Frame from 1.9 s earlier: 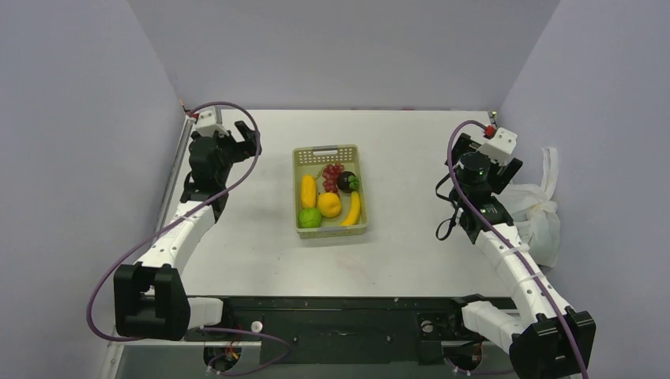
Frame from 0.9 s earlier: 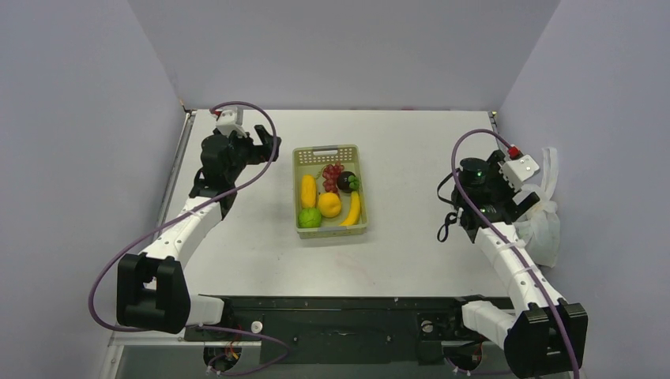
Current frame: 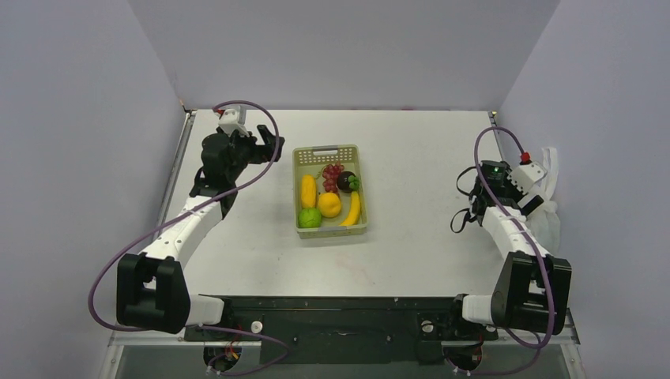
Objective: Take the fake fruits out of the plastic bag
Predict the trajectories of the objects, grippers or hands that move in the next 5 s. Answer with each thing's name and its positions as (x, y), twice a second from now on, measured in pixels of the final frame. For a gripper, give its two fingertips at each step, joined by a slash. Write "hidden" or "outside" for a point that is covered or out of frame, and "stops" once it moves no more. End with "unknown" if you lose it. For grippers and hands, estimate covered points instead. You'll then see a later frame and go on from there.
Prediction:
white plastic bag with lemon print: (532, 218) (533, 218) (533, 215) (509, 209) (465, 205) (423, 204) (424, 208) (427, 214) stops
robot's left gripper: (257, 138)/(282, 138) (258, 138)/(283, 138) (258, 138)/(283, 138) (262, 139)/(286, 140) (270, 139)/(293, 141) (307, 153)/(328, 162) (373, 175)/(395, 186) (404, 181)/(428, 190) (403, 196)/(415, 200) (412, 198)/(412, 198) (416, 207)/(416, 207)
robot's right gripper: (503, 190)/(522, 213) (502, 187)/(517, 210) (503, 194)/(508, 200) (484, 188)/(484, 188) (421, 211)/(421, 211) (406, 223)/(410, 224) (424, 199)/(447, 214) (468, 194)/(486, 219) (442, 195)/(460, 215) (437, 196)/(453, 211) (430, 198)/(448, 210)

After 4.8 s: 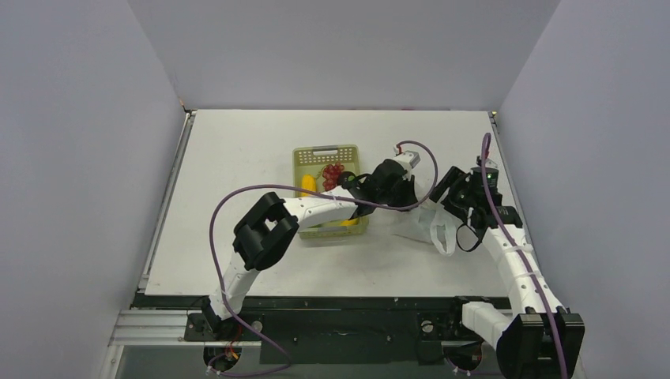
white plastic bag with lemon print: (427, 213) (424, 219) (422, 224) (423, 225) (423, 223) (423, 217) (420, 218) stops
robot's left gripper: (417, 204)/(417, 204) (412, 210)/(412, 210) (415, 211)/(415, 211) (416, 212)/(416, 212) (408, 210)/(408, 210) (401, 206)/(408, 208) (416, 189)/(427, 196) (402, 188)/(414, 194) (408, 186)/(418, 191) (413, 194)/(422, 199) (408, 200)/(408, 200)
robot's right gripper: (430, 194)/(445, 206) (444, 197)/(465, 210) (432, 198)/(445, 206) (429, 208)/(435, 211) (436, 206)/(436, 206) (446, 204)/(446, 204) (435, 203)/(435, 203) (434, 199)/(434, 199) (432, 208)/(432, 208) (431, 205)/(431, 205) (436, 201)/(436, 201)

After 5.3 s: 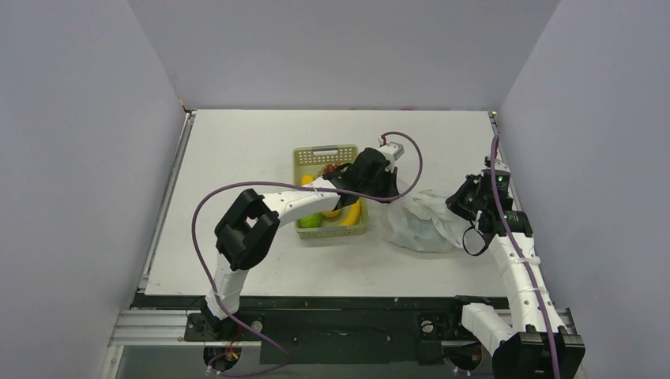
robot's left gripper: (398, 196)/(398, 196) (399, 200)/(399, 200) (405, 202)/(405, 202) (406, 204)/(406, 204) (406, 205)/(406, 205) (398, 209)/(398, 209) (411, 197)/(419, 202) (422, 200)/(430, 206) (421, 207)/(421, 207) (400, 205)/(400, 205) (401, 202)/(401, 202)
robot's right gripper: (447, 202)/(447, 202) (441, 199)/(458, 209) (432, 199)/(443, 219) (435, 204)/(440, 217) (444, 208)/(445, 209) (461, 207)/(461, 207) (448, 206)/(448, 206) (446, 206)/(446, 206) (445, 207)/(445, 207) (473, 207)/(473, 207) (471, 200)/(481, 207)

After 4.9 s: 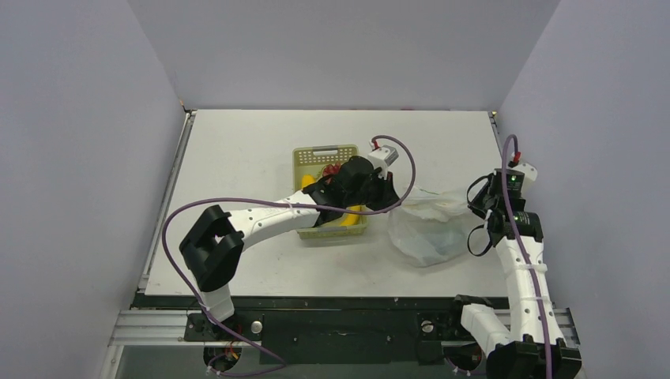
white plastic bag with lemon print: (431, 227) (432, 228) (433, 230) (433, 230) (433, 230) (435, 227) (433, 214) (438, 197) (435, 192) (428, 191) (428, 190)
robot's left gripper: (400, 202)/(400, 202) (406, 203)/(406, 203) (406, 208)/(407, 208) (412, 189)/(425, 195) (423, 201)/(427, 202) (400, 199)/(400, 199) (387, 205)/(387, 205) (407, 222)/(407, 222) (378, 184)/(394, 194) (395, 143)/(413, 156) (409, 166)/(411, 168)
robot's right gripper: (475, 203)/(478, 205) (451, 203)/(470, 218) (450, 203)/(454, 208) (452, 204)/(452, 204) (449, 204)/(449, 204) (469, 198)/(469, 198) (466, 168)/(466, 168) (444, 147)/(457, 160) (432, 176)/(455, 190) (417, 191)/(435, 205) (409, 201)/(428, 214)

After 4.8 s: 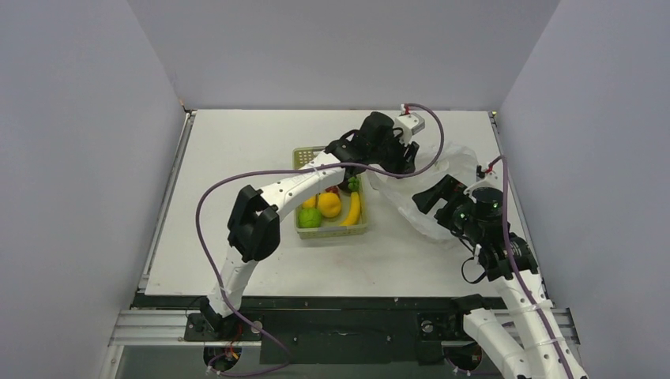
white plastic bag with lemon print: (428, 191) (427, 190) (426, 189) (426, 189) (424, 190) (428, 199) (429, 207) (435, 206) (430, 196) stops
robot's left gripper: (404, 161)/(413, 168) (403, 160)/(413, 168) (410, 155)/(417, 159) (411, 162)/(414, 163) (421, 162)/(421, 162) (427, 164)/(427, 164) (433, 160)/(433, 160) (440, 144)/(440, 144) (439, 124)/(439, 124) (424, 108)/(424, 108) (425, 115)/(425, 115)
robot's right gripper: (415, 196)/(434, 210) (407, 200)/(427, 215) (412, 190)/(433, 204) (413, 194)/(433, 208) (409, 205)/(431, 220) (434, 214)/(440, 239) (432, 188)/(449, 210) (420, 200)/(443, 216) (438, 215)/(438, 215) (423, 196)/(444, 207) (419, 209)/(445, 214)

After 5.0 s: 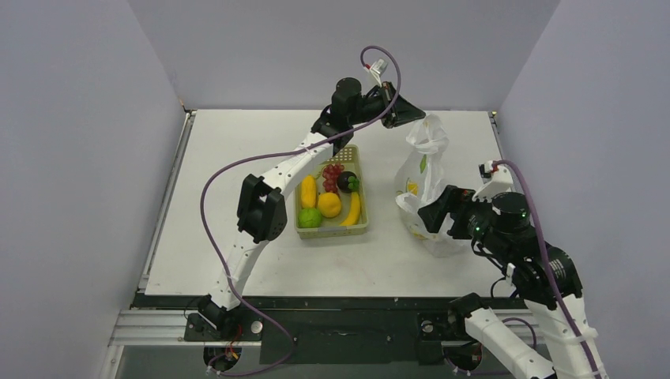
white plastic bag with lemon print: (427, 192) (427, 192) (434, 182) (442, 170) (410, 181) (389, 188) (390, 198) (390, 204) (386, 202) (385, 202) (388, 196)
robot's left gripper: (425, 115)/(425, 115) (425, 115)/(425, 115) (421, 84)/(421, 84) (407, 70)/(407, 70) (374, 136)/(380, 127) (321, 177)/(332, 173) (359, 212)/(377, 212) (365, 204)/(365, 204) (363, 213)/(363, 213) (365, 210)/(365, 210) (370, 210)/(370, 210)
robot's right gripper: (419, 209)/(446, 213) (387, 210)/(418, 200) (478, 171)/(478, 171) (512, 173)/(512, 173) (405, 236)/(405, 236) (399, 242)/(399, 242) (396, 254)/(396, 254) (397, 269)/(400, 269) (404, 208)/(436, 209) (377, 200)/(410, 198) (434, 209)/(434, 209)

